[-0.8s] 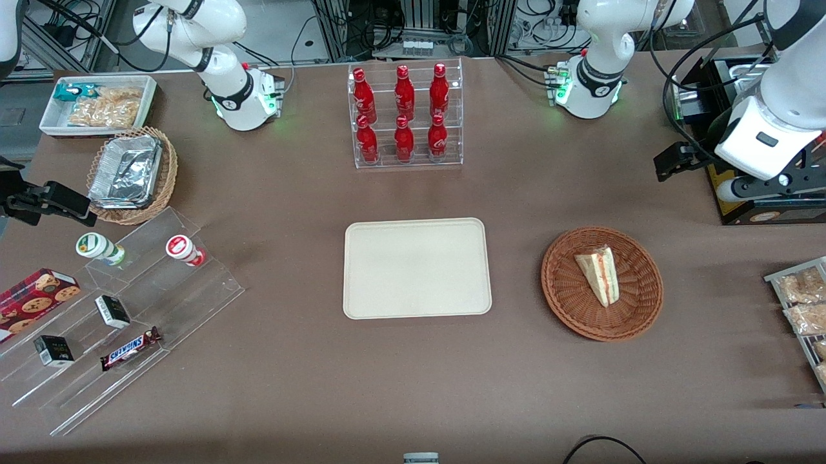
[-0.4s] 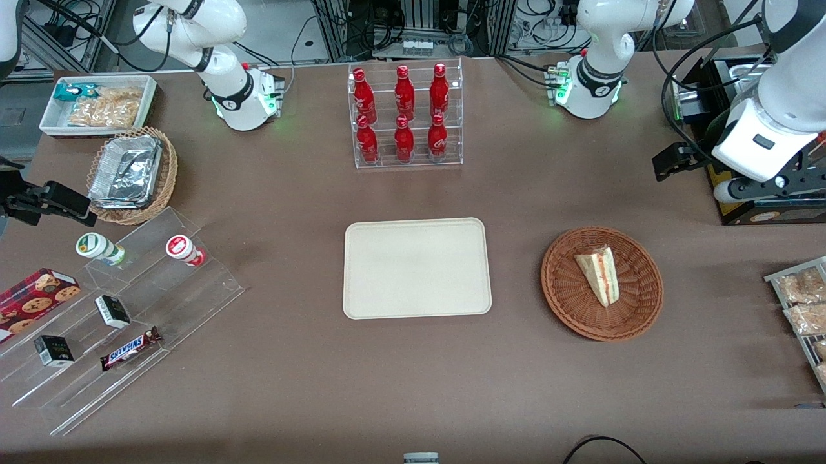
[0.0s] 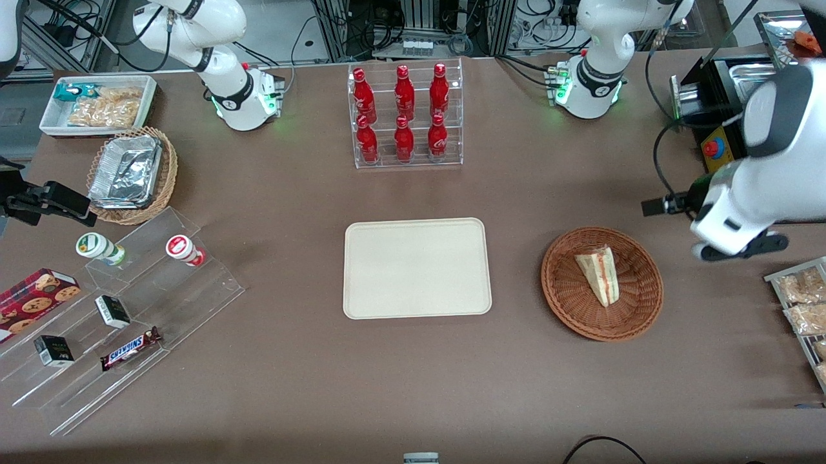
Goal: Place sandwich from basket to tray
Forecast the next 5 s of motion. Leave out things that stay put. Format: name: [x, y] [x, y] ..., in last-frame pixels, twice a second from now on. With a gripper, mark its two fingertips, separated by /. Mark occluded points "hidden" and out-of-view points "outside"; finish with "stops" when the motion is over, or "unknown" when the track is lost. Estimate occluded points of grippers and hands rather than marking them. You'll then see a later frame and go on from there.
wedge sandwich: [599, 275] [599, 275] [599, 275] [599, 275] [599, 275] [596, 275] [562, 280] hidden hidden hidden [436, 273]
gripper: [647, 209]/[693, 201] [631, 253]/[667, 242] [617, 267]/[648, 249] [595, 272]/[625, 256] [592, 275]/[617, 259] [593, 268]/[599, 265] [567, 273]/[572, 272] [478, 253]/[484, 252] [440, 259]/[446, 258] [433, 271]/[454, 268] [465, 300]/[504, 291]

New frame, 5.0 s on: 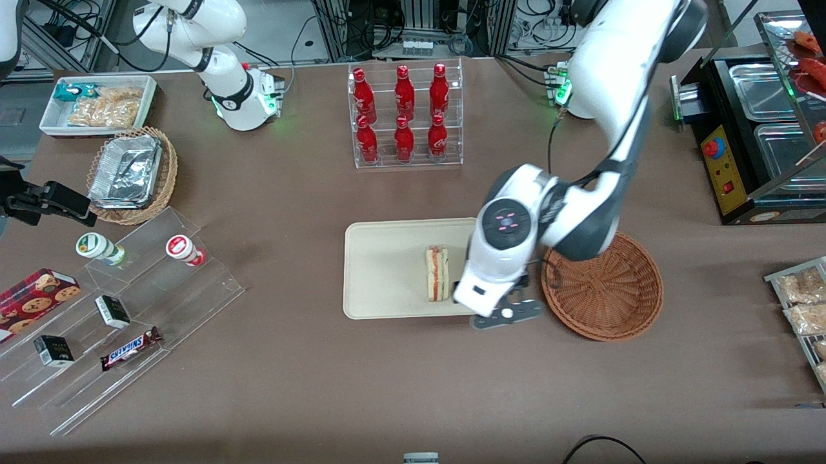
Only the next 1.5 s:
gripper: [469, 301]/[508, 291] [580, 271]/[626, 261] [639, 218]/[691, 213] [650, 178]/[704, 173]

